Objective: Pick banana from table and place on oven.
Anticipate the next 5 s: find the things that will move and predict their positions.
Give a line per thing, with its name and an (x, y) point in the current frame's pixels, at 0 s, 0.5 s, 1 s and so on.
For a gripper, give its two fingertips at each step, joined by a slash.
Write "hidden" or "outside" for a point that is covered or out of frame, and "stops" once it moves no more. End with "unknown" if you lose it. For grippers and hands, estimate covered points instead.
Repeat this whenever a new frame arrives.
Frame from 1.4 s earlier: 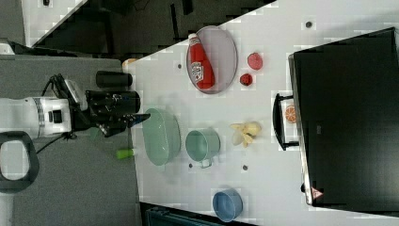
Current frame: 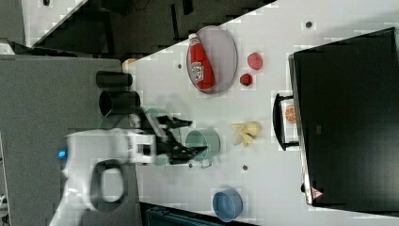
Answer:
plush peeled banana: (246, 132) (246, 132) (246, 132) (230, 133) (203, 133) (177, 134) (196, 135) (249, 136) (301, 138) (321, 133) (326, 126)
black robot gripper: (192, 123)/(207, 147) (214, 122)/(228, 144) (236, 122)/(249, 142) (229, 123)/(241, 140) (203, 125)/(214, 140) (177, 127)/(187, 140) (196, 127)/(207, 143) (247, 129)/(259, 147) (297, 131)/(311, 151) (296, 129)/(314, 152) (269, 125)/(293, 152)

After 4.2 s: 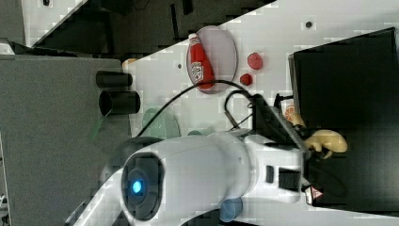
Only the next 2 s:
plush peeled banana: (318, 138) (323, 131) (328, 123) (330, 119) (330, 119)
black robot gripper: (314, 131)/(327, 152) (287, 127)/(307, 152) (260, 124)/(287, 152) (205, 119)/(231, 148) (128, 112)/(146, 140)

